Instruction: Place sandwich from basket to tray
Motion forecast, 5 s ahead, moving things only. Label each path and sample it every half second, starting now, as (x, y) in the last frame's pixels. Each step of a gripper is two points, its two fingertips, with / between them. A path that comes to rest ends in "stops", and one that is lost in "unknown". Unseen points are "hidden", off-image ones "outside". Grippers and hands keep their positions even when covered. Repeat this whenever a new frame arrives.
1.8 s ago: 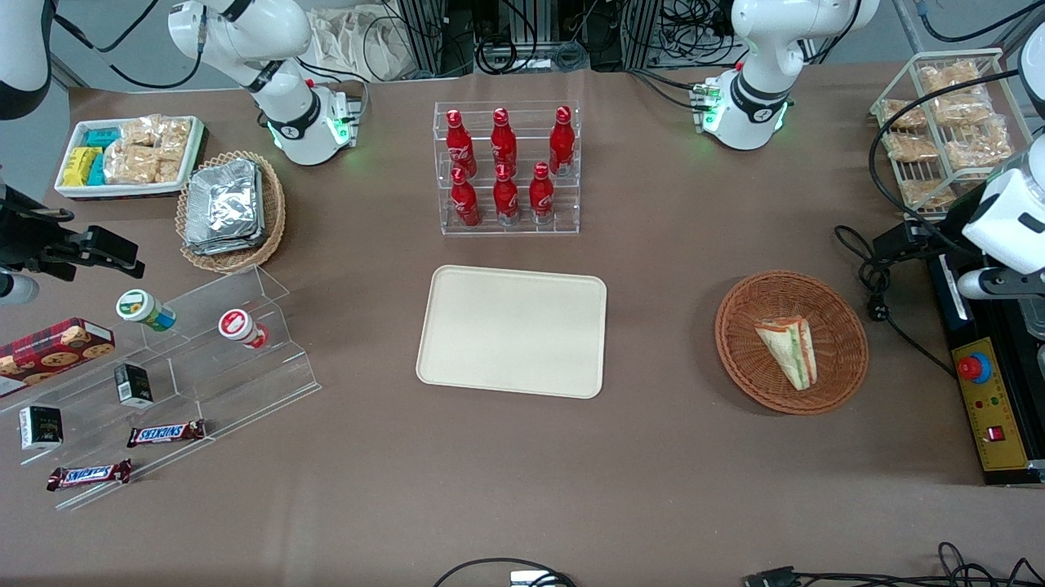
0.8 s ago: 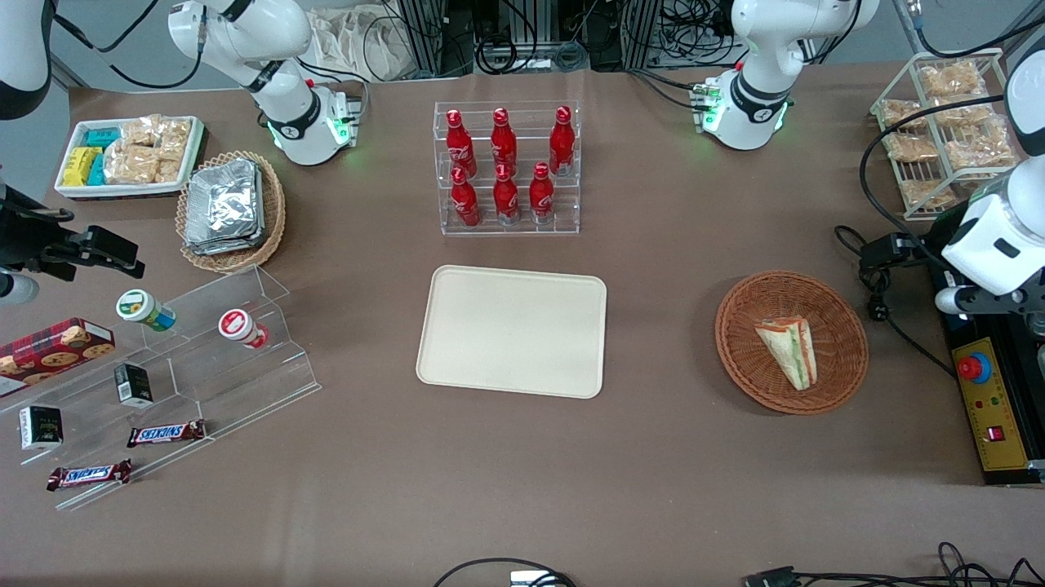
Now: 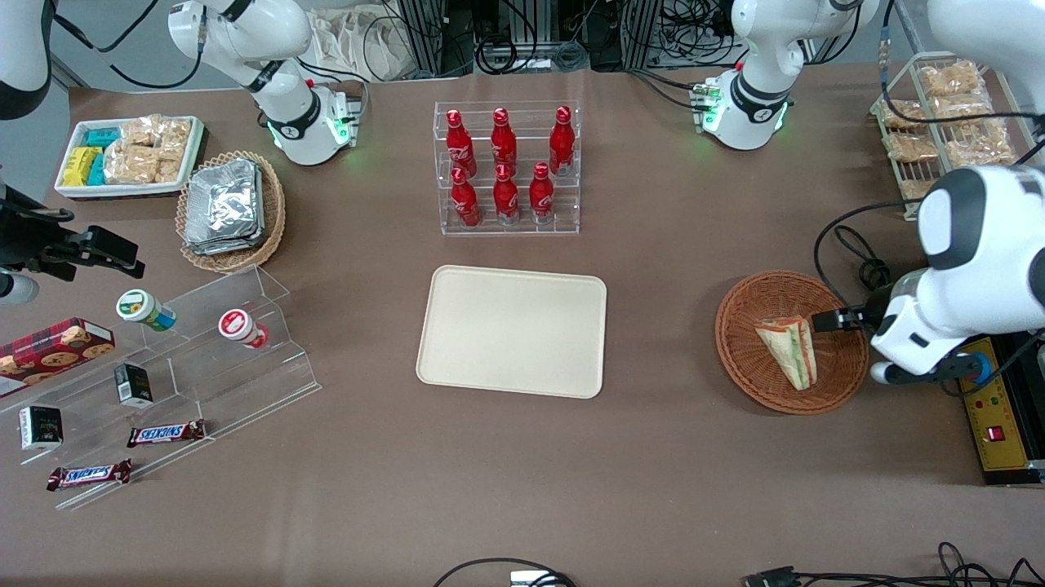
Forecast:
wrapped triangle sandwich: (789, 349) (789, 349) (789, 349) (789, 349) (794, 351) (802, 354) (787, 356) (726, 355) (659, 352) hidden hidden
gripper: (817, 325)/(870, 318) (786, 342)/(832, 331) (777, 346)/(820, 332) (772, 346)/(812, 333) (781, 342)/(798, 337) (798, 343)/(805, 341) (792, 341)/(800, 340) (727, 339)/(735, 339) (658, 332)/(667, 332) (581, 324)/(589, 324) (585, 322)/(593, 323)

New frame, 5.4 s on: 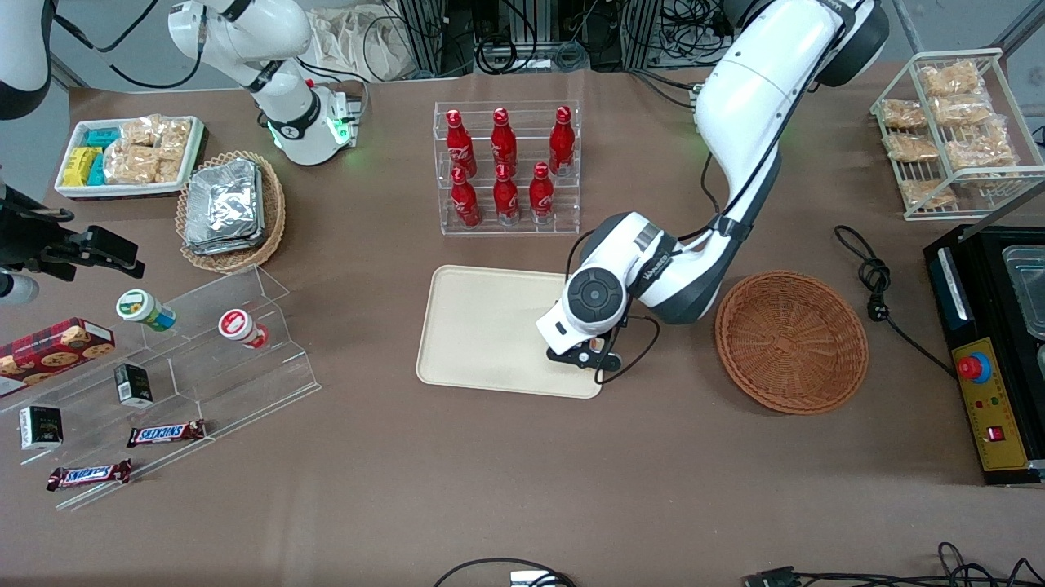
gripper: (586, 318)/(594, 319) (577, 316)/(584, 317) (563, 317)/(591, 323) (555, 326)/(600, 334) (631, 327)/(686, 329) (748, 302)/(811, 303) (815, 279)/(882, 282) (809, 263)/(875, 267) (832, 249)/(899, 254) (844, 241)/(910, 248) (846, 239)/(913, 246)

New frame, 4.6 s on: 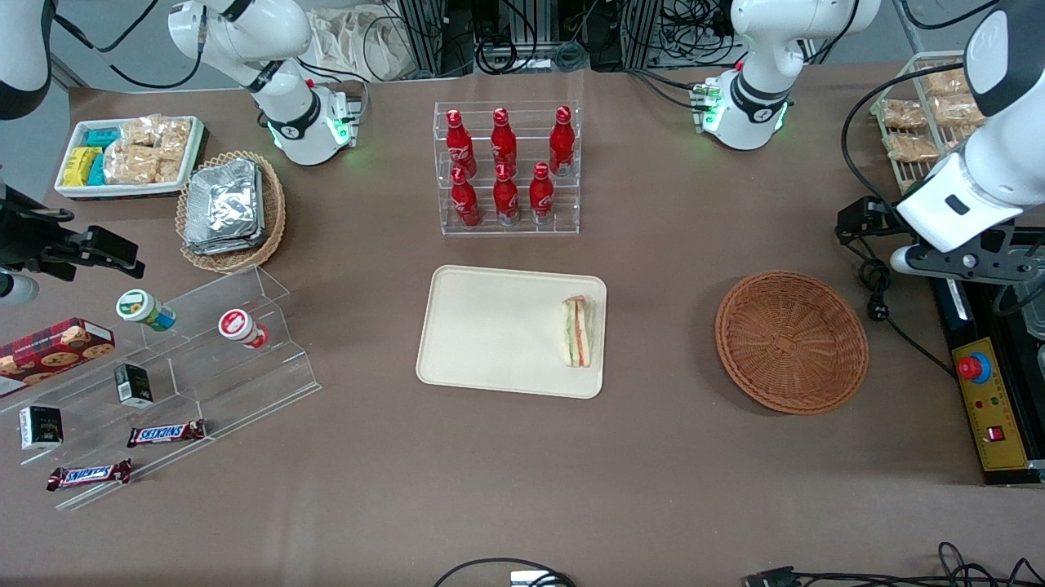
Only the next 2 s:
gripper: (845, 240)/(911, 246) (847, 239)/(914, 246) (847, 240)/(914, 247) (871, 252)/(941, 257) (864, 250)/(932, 256)

